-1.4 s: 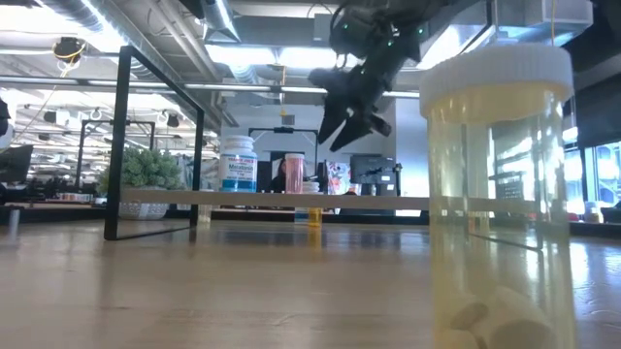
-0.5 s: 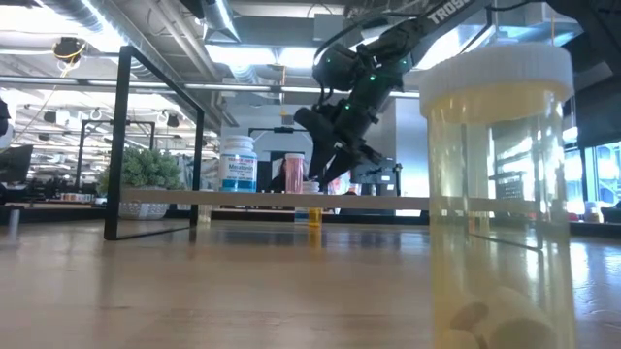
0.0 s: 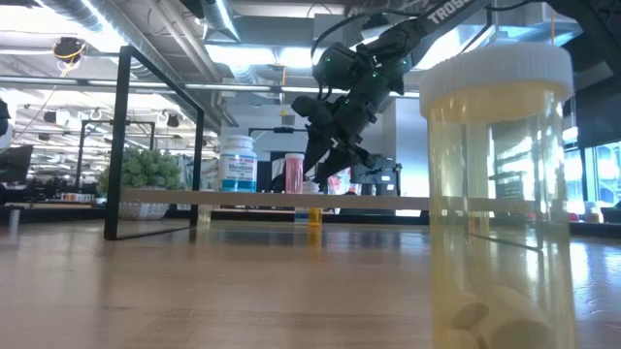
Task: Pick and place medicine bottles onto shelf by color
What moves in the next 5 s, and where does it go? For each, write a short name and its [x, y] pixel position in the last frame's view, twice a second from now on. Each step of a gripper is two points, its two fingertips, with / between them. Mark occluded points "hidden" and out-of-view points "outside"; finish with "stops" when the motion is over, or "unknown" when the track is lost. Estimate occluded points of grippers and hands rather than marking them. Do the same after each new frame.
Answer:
robot's right gripper: [304, 171]/[316, 180] [305, 172]/[317, 180] [304, 172]/[315, 179] [305, 173]/[321, 182] [307, 179]/[324, 186] [307, 181]/[322, 188] [307, 182]/[323, 187] [307, 182]/[323, 188] [306, 184]/[321, 190] [306, 192]/[321, 197] [309, 193]/[318, 196]

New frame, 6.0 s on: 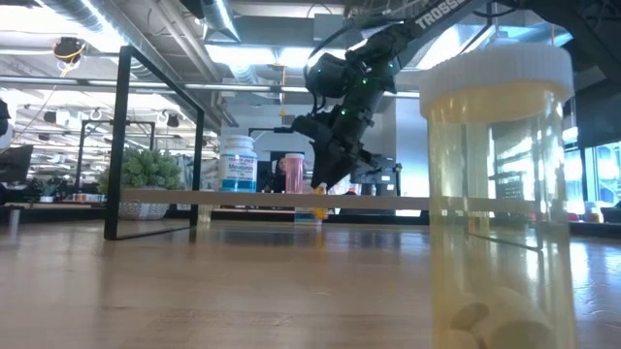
orange pill bottle: [319, 202] [328, 187] [337, 172] [339, 169] [335, 133] [332, 123] [331, 123] [335, 137] [344, 163] [345, 168] [344, 169]
robot's right gripper: [316, 184]/[324, 187] [328, 163]/[335, 167] [334, 149]/[338, 155] [334, 149]/[338, 156] [336, 117]/[340, 124] [326, 87]/[329, 95] [332, 100]/[335, 108] [337, 121]/[340, 129] [345, 144]/[348, 151] stops

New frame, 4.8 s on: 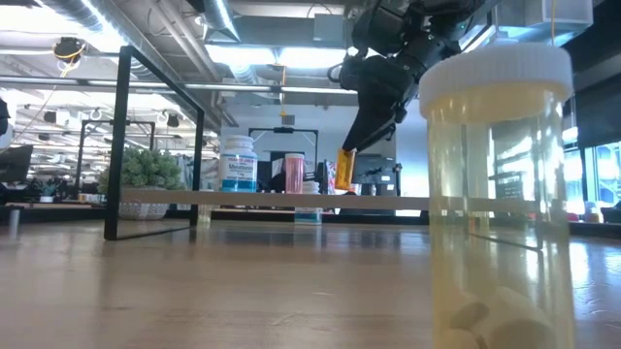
robot's right gripper: [345, 148]/[346, 153] [348, 149]/[348, 154] [343, 159]/[343, 163] [343, 159]/[344, 165] [344, 158]/[344, 164] [342, 157]/[343, 163] [344, 159]/[345, 164] [343, 156]/[344, 163] [348, 127]/[349, 136] [402, 95]/[411, 105] [454, 118]/[470, 120]

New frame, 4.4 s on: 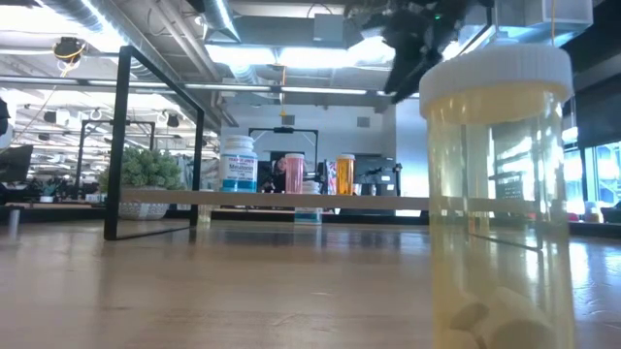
robot's right gripper: [387, 94]/[394, 103] [445, 114]/[460, 117] [467, 142]/[484, 142] [470, 182]/[488, 181] [467, 192]/[484, 191] [471, 198]/[489, 197] [471, 198]/[488, 197] [470, 198]/[488, 197] [470, 198]/[488, 197] [473, 203]/[491, 202] [470, 206]/[487, 206]

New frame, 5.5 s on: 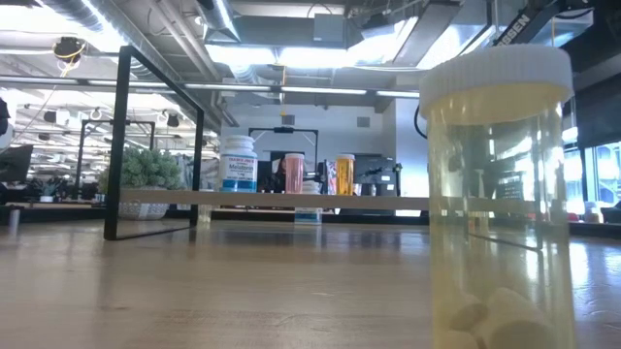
pale yellow pill bottle: [478, 214] [478, 211] [458, 177] [425, 122] [417, 124] [415, 139] [413, 154] [414, 164] [414, 174] stops
robot's left gripper: [216, 10]/outside [216, 10]/outside [216, 10]/outside [216, 10]/outside [216, 10]/outside outside stops
robot's right gripper: [471, 206]/[484, 206] [472, 206]/[483, 205] [467, 172]/[477, 172] [424, 117]/[430, 118] [401, 85]/[400, 91] [412, 111]/[407, 117] [415, 142]/[408, 148] [417, 162]/[410, 166] stops

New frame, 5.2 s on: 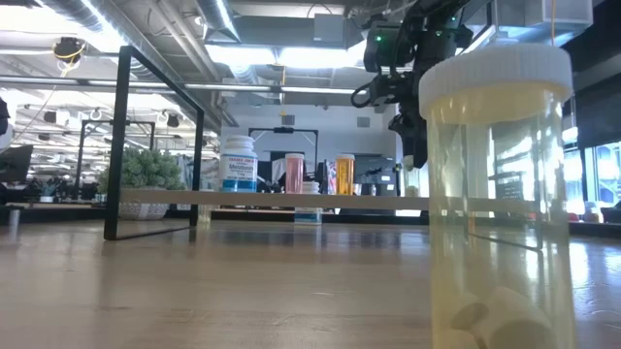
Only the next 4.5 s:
robot's left gripper: outside outside outside [211, 7]/outside [179, 9]/outside outside outside outside outside outside
robot's right gripper: [416, 166]/[408, 169] [417, 160]/[408, 167] [417, 153]/[409, 158] [399, 106]/[393, 113] [404, 67]/[398, 77] [406, 39]/[399, 50] [411, 24]/[400, 38] outside/[409, 4] stops

